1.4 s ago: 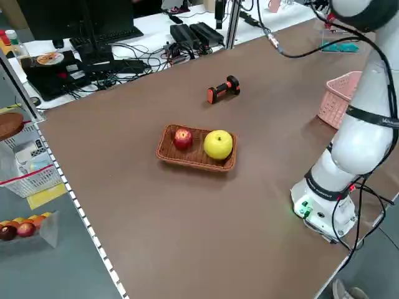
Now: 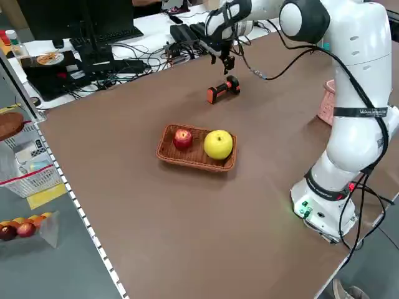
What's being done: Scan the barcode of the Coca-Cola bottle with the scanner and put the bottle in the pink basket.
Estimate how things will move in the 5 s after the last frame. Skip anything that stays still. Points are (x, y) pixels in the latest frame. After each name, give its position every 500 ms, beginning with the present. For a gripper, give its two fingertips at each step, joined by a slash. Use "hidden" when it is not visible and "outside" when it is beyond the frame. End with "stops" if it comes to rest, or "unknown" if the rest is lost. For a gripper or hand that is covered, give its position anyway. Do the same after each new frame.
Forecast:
black and orange barcode scanner: (223, 90) (223, 90) (223, 90) (223, 90) (223, 90) (223, 90) (223, 90) (227, 78) (232, 66) (237, 54) (240, 53)
left gripper: (213, 64)/(226, 74) (214, 69)/(228, 80) (215, 74)/(230, 85) (216, 78)/(232, 90) (216, 80)/(232, 93) (219, 84)/(229, 93) (221, 87)/(226, 93) (226, 75)/(231, 81) (231, 63)/(236, 69) (236, 51)/(241, 57) (239, 50)/(244, 56)

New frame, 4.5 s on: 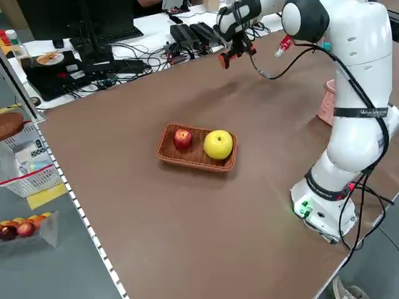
black and orange barcode scanner: (237, 54) (240, 53) (244, 52) (247, 50) (247, 50) (247, 50) (247, 49) (247, 49) (246, 50) (241, 56) (230, 69)
Coca-Cola bottle with red label: (285, 45) (281, 46) (277, 47) (274, 49) (278, 47) (279, 46) (279, 45) (285, 41) hidden hidden hidden
left gripper: (236, 51)/(241, 57) (239, 50)/(244, 56) (242, 49)/(246, 55) (245, 48)/(249, 54) (245, 47)/(249, 54) (245, 47)/(249, 53) (245, 47)/(249, 53) (245, 47)/(249, 53) (244, 47)/(248, 54) (239, 53)/(243, 59) (228, 66)/(233, 72)
right gripper: (289, 34)/(294, 38) (287, 35)/(292, 39) (285, 35)/(289, 40) (282, 35)/(286, 40) (287, 33)/(291, 38) (288, 32)/(292, 37) (289, 32)/(292, 37) (293, 27)/(297, 32) outside outside outside

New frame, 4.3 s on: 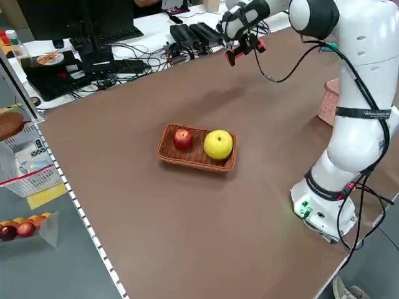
black and orange barcode scanner: (245, 50) (234, 64) (223, 77) (217, 87) (217, 91) stops
left gripper: (243, 48)/(247, 54) (232, 61)/(237, 67) (222, 74)/(226, 80) (216, 84)/(221, 90) (216, 88)/(222, 94) (212, 84)/(220, 93) (209, 80)/(218, 92) (197, 78)/(205, 86) (180, 78)/(184, 77) (163, 72)/(171, 69) (160, 56)/(178, 56)

